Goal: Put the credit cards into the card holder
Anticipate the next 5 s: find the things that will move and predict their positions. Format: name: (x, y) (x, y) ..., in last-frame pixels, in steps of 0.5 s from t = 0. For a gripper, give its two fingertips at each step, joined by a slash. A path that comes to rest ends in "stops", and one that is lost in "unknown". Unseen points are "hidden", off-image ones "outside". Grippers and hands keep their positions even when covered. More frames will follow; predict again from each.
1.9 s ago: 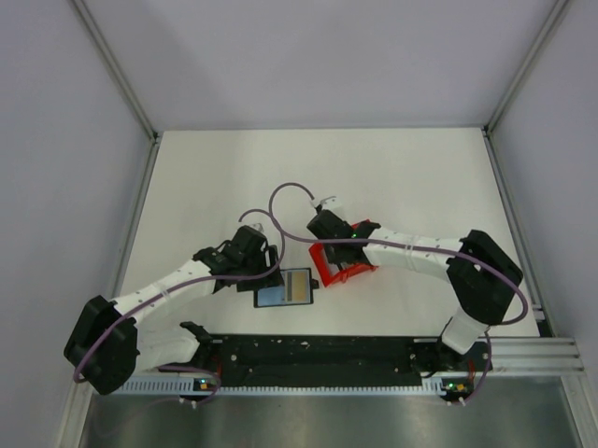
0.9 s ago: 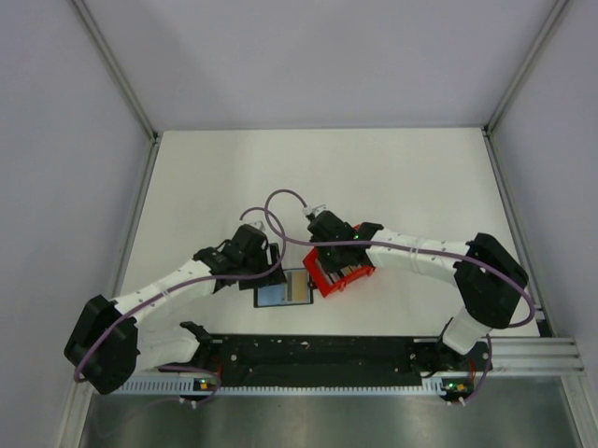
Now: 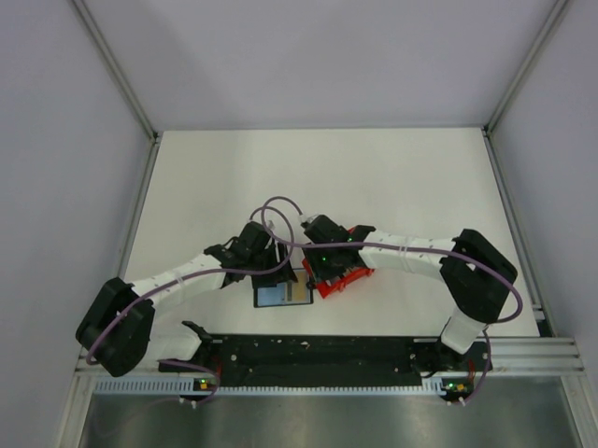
red plastic bin: (338, 261) (338, 263) (337, 264) (336, 266) (335, 267) (330, 269) (327, 267) (327, 266) (327, 266) (340, 267) (341, 265)
black folding card holder: (283, 287) (282, 289) (281, 290) (280, 292) stops
grey card with black stripe: hidden hidden hidden hidden (322, 274) (318, 271) (321, 256) (306, 268) (291, 281) (306, 275) (289, 282)
robot's left gripper: (277, 284)/(296, 279) (277, 284)/(296, 279) (277, 284)/(296, 279) (277, 283)/(296, 279) (277, 284)/(296, 279) (277, 284)/(296, 279) (261, 276)/(283, 271) (239, 286)/(254, 280) (235, 297)/(248, 291) (240, 294)/(253, 289) (242, 296)/(249, 293)
robot's right gripper: (314, 280)/(323, 276) (311, 277)/(320, 273) (313, 276)/(317, 274) (313, 276)/(317, 275) (311, 276)/(313, 275) (317, 272)/(317, 272) (327, 251)/(327, 251) (297, 273)/(297, 273) (294, 280)/(294, 280) (314, 273)/(314, 273) (291, 283)/(291, 283)

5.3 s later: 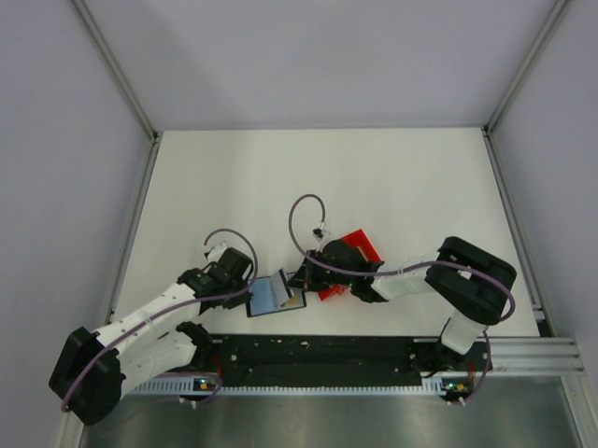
red plastic bin: (345, 265) (348, 264) (349, 266) (348, 267) (338, 267) (340, 267) (341, 267) (341, 267) (378, 252) (395, 246) (394, 243)
black folding card holder: (276, 294) (277, 294) (277, 294) (280, 291) (281, 290) (284, 290) (285, 289) (285, 289) (291, 288) stops
robot's left gripper: (243, 300)/(248, 297) (245, 299)/(247, 298) (246, 298)/(247, 298) (250, 298)/(251, 298) (251, 298)/(251, 297) (256, 295)/(256, 295) (256, 295)/(256, 295) (256, 294)/(256, 294) (248, 292)/(258, 288) (250, 294)/(266, 288) (252, 296)/(267, 289)
robot's right gripper: (286, 285)/(286, 285) (284, 289)/(284, 289) (286, 289)/(286, 289) (282, 290)/(282, 290) (276, 293)/(278, 293) (275, 294)/(286, 292) (269, 298)/(279, 295) (282, 291)/(293, 287) (327, 275)/(338, 273) (326, 275)/(337, 273) (317, 278)/(328, 274)

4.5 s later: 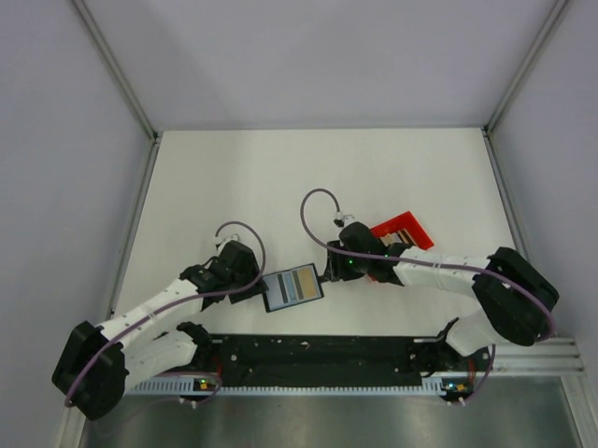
black folding card holder: (292, 287) (292, 287) (292, 287) (294, 287) (299, 287) (300, 286) (305, 283) (311, 281) stops
grey card with black stripe: (278, 290) (278, 290) (278, 290) (280, 290) (285, 289) (288, 286) (295, 281) hidden hidden hidden hidden
robot's left gripper: (250, 295)/(266, 288) (252, 296)/(267, 289) (252, 296)/(267, 289) (252, 300)/(269, 293) (269, 296)/(277, 292) (273, 293)/(278, 291) (284, 280)/(290, 278) (296, 274)/(304, 271) (307, 278)/(312, 277) (282, 254)/(290, 253) (274, 285)/(285, 282)
robot's right gripper: (325, 274)/(336, 272) (316, 278)/(328, 274) (323, 275)/(328, 274) (327, 275)/(327, 275) (324, 283)/(324, 283) (323, 283)/(323, 283) (323, 283)/(323, 283) (324, 283)/(324, 283) (332, 284)/(332, 284) (339, 281)/(339, 281) (344, 284)/(344, 284)

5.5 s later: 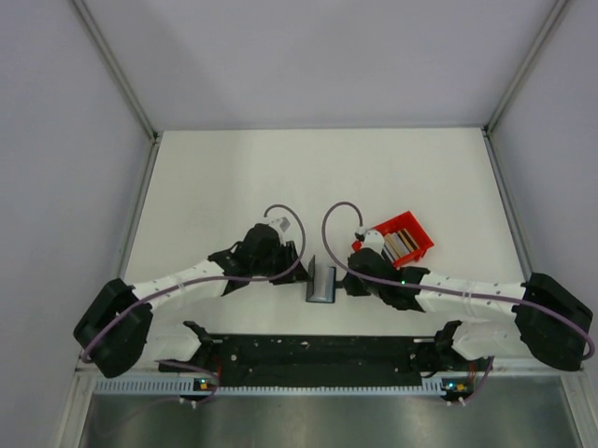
robot's left gripper: (302, 279)/(310, 278) (319, 287)/(325, 287) (321, 288)/(325, 287) (319, 289)/(323, 288) (318, 289)/(322, 288) (311, 290)/(315, 289) (302, 286)/(312, 285) (293, 290)/(301, 289) (295, 293)/(303, 293) (294, 292)/(305, 291) (294, 289)/(310, 288)
robot's right gripper: (344, 281)/(344, 281) (345, 281)/(345, 281) (337, 284)/(337, 284) (329, 282)/(331, 282) (323, 272)/(330, 271) (340, 276)/(340, 276) (332, 281)/(332, 281) (328, 288)/(328, 288) (330, 289)/(330, 289) (332, 283)/(332, 283) (337, 283)/(337, 283)

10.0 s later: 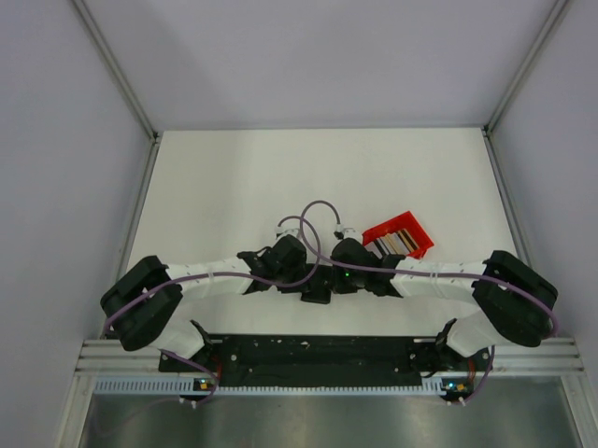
robot's right gripper: (329, 286)/(329, 286) (328, 284)/(328, 284) (325, 281)/(325, 281) (326, 272)/(326, 272) (334, 281)/(334, 281) (332, 282)/(332, 282) (324, 281)/(324, 281) (323, 279)/(323, 279) (331, 278)/(331, 278) (331, 285)/(331, 285) (325, 282)/(325, 282)

